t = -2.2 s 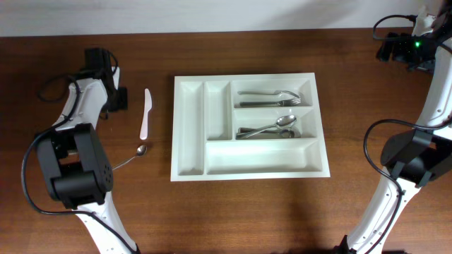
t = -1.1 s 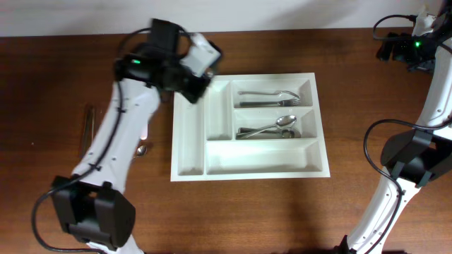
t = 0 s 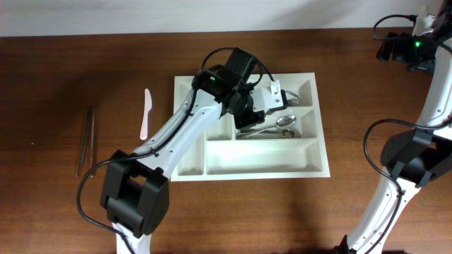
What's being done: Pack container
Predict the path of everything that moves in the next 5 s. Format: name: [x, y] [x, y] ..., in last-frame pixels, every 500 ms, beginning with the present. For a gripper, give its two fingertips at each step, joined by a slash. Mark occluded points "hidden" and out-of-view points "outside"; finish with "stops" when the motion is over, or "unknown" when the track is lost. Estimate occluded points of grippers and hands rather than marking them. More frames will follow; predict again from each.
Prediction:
robot's left gripper: [263, 116]/[263, 116] [266, 115]/[266, 115] [272, 122]/[272, 122] [272, 121]/[272, 122] [265, 95]/[272, 118] [160, 68]/[185, 86] [117, 96]/[143, 105] [131, 140]/[153, 147] [131, 150]/[152, 157] [131, 152]/[146, 157] [136, 152]/[138, 153]

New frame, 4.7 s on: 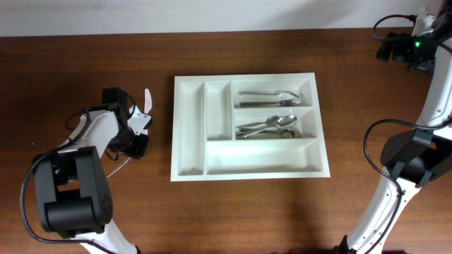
small metal spoon: [126, 160] [133, 157] hidden hidden hidden hidden [271, 133] stops
robot's left gripper: [132, 152]/[142, 155] [137, 152]/[138, 152] [132, 140]/[132, 140] [158, 92]/[158, 92] [237, 106]/[237, 106] [263, 131]/[263, 131] [272, 132]/[272, 132] [274, 114]/[276, 132] [204, 54]/[223, 75] [129, 65]/[162, 78] [132, 91]/[162, 101]

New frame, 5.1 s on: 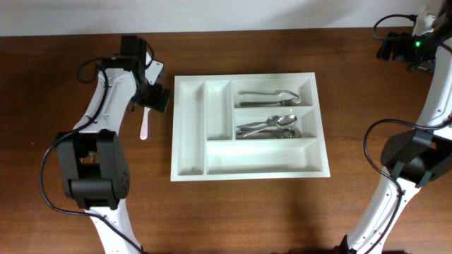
pale pink plastic knife: [145, 114] [146, 114] [147, 114] [145, 114] [145, 115] [149, 102] [178, 87] [209, 95] [217, 102] [220, 111] [220, 115]
robot's left gripper: [134, 96]/[164, 105] [139, 112]/[161, 119] [144, 119]/[160, 122] [141, 122]/[148, 123] [144, 122]/[147, 122] [142, 110]/[145, 111] [177, 95]/[180, 95] [206, 103]/[209, 103] [217, 111]/[220, 111] [215, 110]/[224, 109] [188, 96]/[197, 96]

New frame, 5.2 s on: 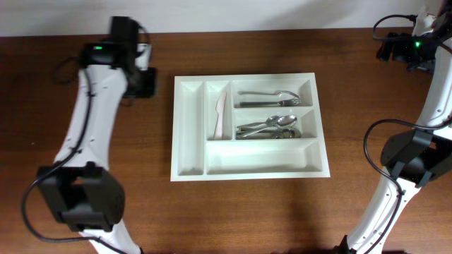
long metal tongs: hidden [88, 140] [88, 140] [88, 140] [88, 140] [88, 140] [88, 140] [84, 127] [108, 101] [184, 97] [238, 116]
robot's left gripper: [143, 92]/[154, 92] [84, 104]/[91, 104] [81, 117]/[88, 117] [91, 121]/[95, 121] [91, 122]/[99, 122] [91, 127]/[98, 127] [96, 131]/[99, 131] [97, 132]/[97, 132] [96, 88]/[97, 88] [204, 87]/[204, 87] [263, 112]/[263, 112]

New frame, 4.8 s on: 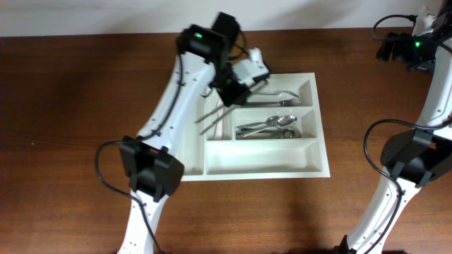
long metal tongs: [232, 107] [247, 130] [257, 148] [259, 158] [257, 164] stops
robot's left gripper: [246, 102]/[246, 103] [272, 127]/[272, 127] [268, 149]/[268, 149] [274, 159]/[274, 159] [271, 153]/[272, 161] [265, 112]/[269, 120] [159, 63]/[174, 66] [118, 61]/[153, 63] [105, 62]/[141, 63] stops
robot's right gripper: [378, 55]/[411, 63] [378, 55]/[411, 63] [378, 55]/[411, 63] [378, 55]/[411, 63] [378, 55]/[411, 63] [378, 55]/[411, 63] [378, 55]/[411, 63] [378, 55]/[411, 63] [378, 55]/[411, 63] [381, 51]/[415, 59] [409, 16]/outside

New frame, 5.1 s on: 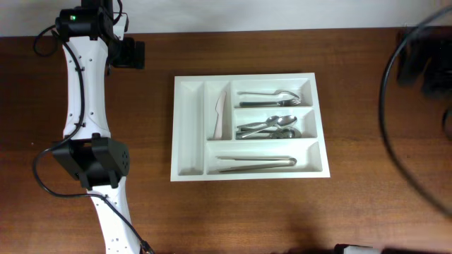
robot's left gripper: [105, 62]/[141, 63] [105, 62]/[140, 63] [105, 62]/[140, 63] [105, 62]/[140, 63] [105, 62]/[140, 63] [105, 62]/[140, 63] [105, 62]/[140, 63] [103, 60]/[139, 61] outside/[67, 46] [18, 131]/[85, 124] [93, 152]/[139, 153]
robot's right gripper: [399, 29]/outside [385, 100]/outside [336, 142]/[384, 134] [322, 155]/[363, 147] [316, 155]/[354, 149] stops

